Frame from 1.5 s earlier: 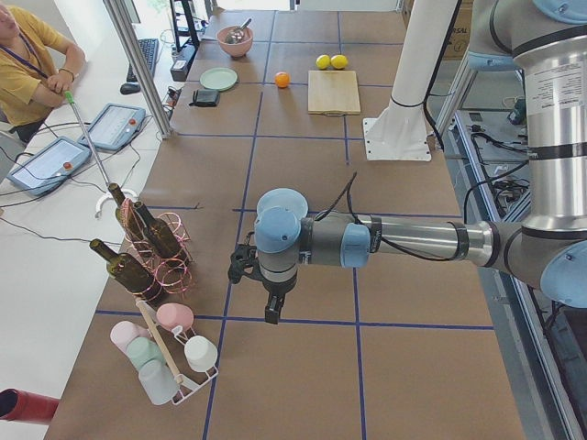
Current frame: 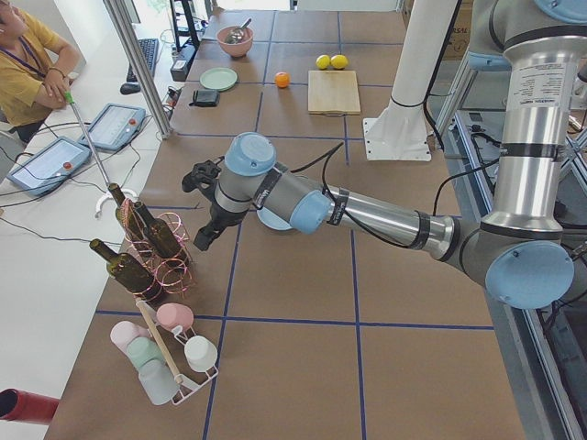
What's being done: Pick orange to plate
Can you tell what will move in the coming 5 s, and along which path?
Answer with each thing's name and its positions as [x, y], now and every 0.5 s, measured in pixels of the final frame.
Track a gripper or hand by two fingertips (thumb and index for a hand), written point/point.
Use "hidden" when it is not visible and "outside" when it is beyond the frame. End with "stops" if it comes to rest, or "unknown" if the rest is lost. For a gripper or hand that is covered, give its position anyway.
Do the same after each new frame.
light blue plate: [282, 209] [282, 209] [282, 209] [282, 209] [282, 209] [281, 207] [280, 204] [279, 201] [267, 162] [261, 134] [268, 134]
robot's left gripper: [205, 248]/[229, 225] [221, 227]/[242, 206] [245, 228]/[254, 205] [266, 231]/[267, 215] [276, 235]/[277, 221] [278, 235]/[278, 224] [278, 232]/[279, 229] [278, 218]/[278, 218] [267, 178]/[267, 178] [268, 147]/[268, 146] [282, 149]/[282, 149]

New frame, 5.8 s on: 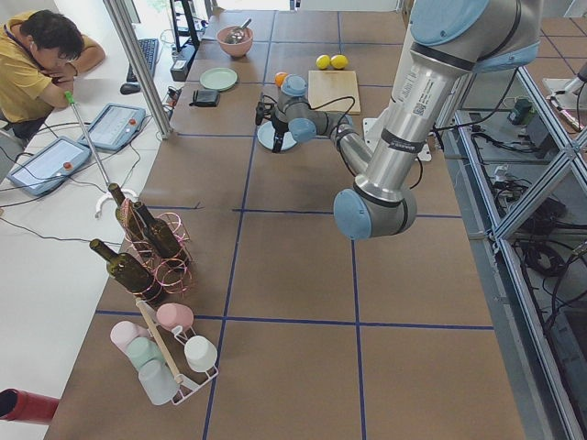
orange fruit: [282, 80] [282, 80] [282, 80] [282, 80] [282, 80] [282, 80] [282, 80] [282, 80] [279, 92] [277, 108] [274, 125]
human hand on the right: [59, 73]/[54, 80] [63, 77]/[63, 84] [67, 79]/[70, 88] stops
robot's left gripper: [274, 152]/[276, 137] [232, 179]/[246, 163] [220, 270]/[242, 249] [268, 329]/[281, 297] [272, 325]/[282, 292] [270, 321]/[280, 289] stops
robot's right gripper: [296, 7]/[291, 0] [293, 7]/[286, 1] [287, 17]/[281, 11] [284, 27]/[279, 21] [282, 48]/[277, 40] [280, 74]/[277, 64] [282, 82]/[279, 72] [282, 88]/[279, 77] [278, 91]/[275, 82] [270, 109]/[270, 99] [270, 134]/[271, 122]

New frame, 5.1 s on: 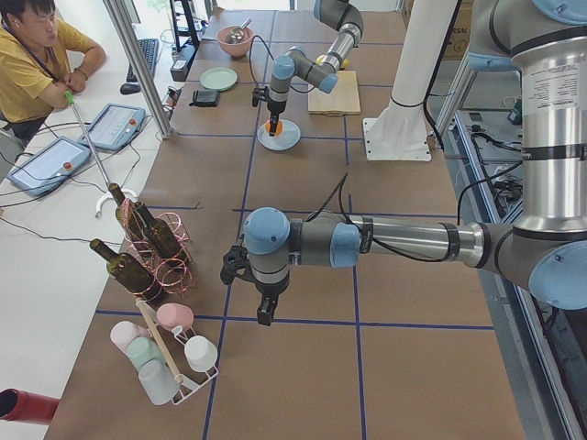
robot's right gripper: [271, 136]/[272, 124] [275, 140]/[276, 128] [270, 131]/[271, 117] [263, 85]/[262, 73] [265, 37]/[260, 26] [282, 14]/[281, 4] [294, 8]/outside stops

